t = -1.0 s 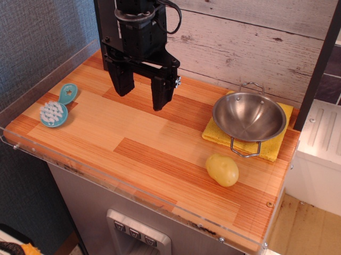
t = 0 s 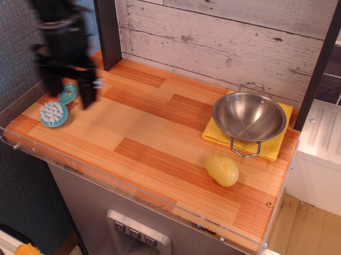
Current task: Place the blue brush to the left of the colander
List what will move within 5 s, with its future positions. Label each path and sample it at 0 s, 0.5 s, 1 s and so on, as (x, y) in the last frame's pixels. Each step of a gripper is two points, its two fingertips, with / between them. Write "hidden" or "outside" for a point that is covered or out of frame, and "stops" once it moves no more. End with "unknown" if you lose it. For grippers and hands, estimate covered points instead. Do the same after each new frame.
blue brush: (58, 106) (58, 106) (58, 106) (59, 103) (62, 101) (94, 82) (161, 67) (176, 83) (178, 104) (177, 105) (176, 106)
black robot gripper: (55, 95)/(89, 106) (35, 100)/(67, 113) (27, 100)/(60, 113) (31, 108)/(62, 119) (44, 115)/(71, 124) (77, 97)/(103, 106) (143, 79)/(167, 92) (158, 93)/(181, 107) (159, 113)/(180, 127) (159, 96)/(182, 113) (144, 81)/(172, 100)

